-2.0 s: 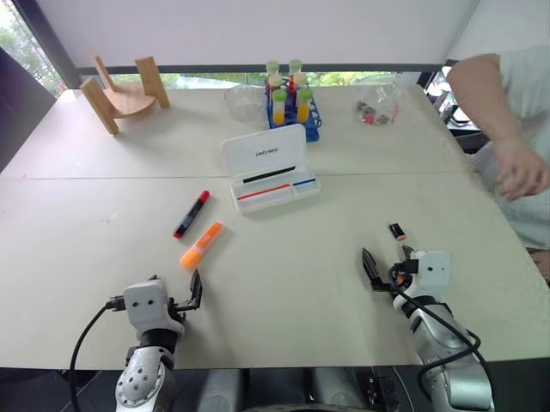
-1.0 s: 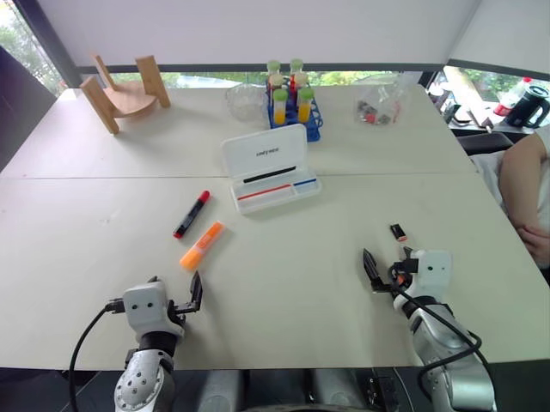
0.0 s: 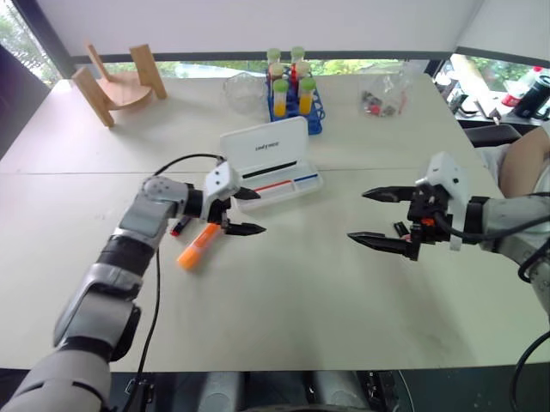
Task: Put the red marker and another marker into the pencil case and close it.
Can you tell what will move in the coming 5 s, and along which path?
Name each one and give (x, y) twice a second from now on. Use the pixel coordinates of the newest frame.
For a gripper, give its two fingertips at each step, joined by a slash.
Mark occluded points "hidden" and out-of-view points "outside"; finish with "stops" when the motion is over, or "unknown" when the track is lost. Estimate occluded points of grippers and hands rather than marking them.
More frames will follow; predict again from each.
translucent white pencil case: (271, 163) (273, 163) (276, 172) (283, 190) (289, 208) (291, 215) stops
red and black marker: (190, 212) (193, 209) (193, 209) (193, 209) (193, 208) (193, 208) (193, 208) (187, 205) (216, 205) (268, 215) (284, 228)
left gripper: (261, 197)/(266, 229) (265, 198)/(270, 220) (265, 206)/(271, 223) (267, 220)/(272, 244) (269, 235)/(274, 265) (228, 195)/(242, 232) (175, 189)/(203, 208) (181, 202)/(193, 207) (214, 203)/(221, 210) (267, 203)/(271, 219) (255, 191)/(268, 215)
right gripper: (361, 195)/(346, 234) (362, 190)/(345, 231) (362, 183)/(343, 224) (361, 179)/(343, 219) (360, 175)/(342, 215) (358, 176)/(341, 216) (349, 175)/(333, 216) (345, 185)/(335, 230) (351, 188)/(345, 236) (357, 192)/(351, 241) (360, 193)/(351, 242)

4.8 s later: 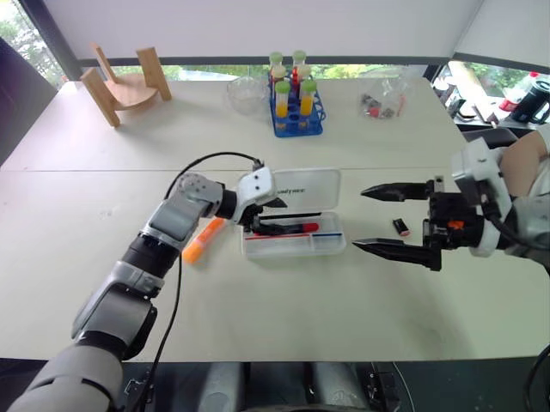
orange highlighter: (203, 239) (197, 242) (203, 239) (230, 221) (263, 237) (276, 245) stops
small black eraser: (401, 227) (395, 225) (400, 227) (405, 229) (402, 228) (401, 227) (401, 227) (398, 228) (363, 233) (327, 241) (328, 243)
left gripper: (288, 206)/(290, 229) (217, 173)/(242, 199) (209, 208)/(227, 225) (223, 220)/(235, 231) (260, 225)/(264, 246) (258, 218)/(263, 256) (220, 208)/(231, 248) (203, 202)/(217, 242) (203, 203)/(217, 244) (208, 209)/(221, 250) (192, 194)/(207, 222)
right gripper: (359, 193)/(352, 242) (360, 193)/(351, 241) (356, 190)/(348, 238) (354, 187)/(345, 235) (358, 187)/(349, 235) (371, 193)/(356, 233) (394, 207)/(369, 228) (390, 218)/(375, 227) (348, 229)/(346, 234) (317, 225)/(317, 250) (331, 192)/(327, 232)

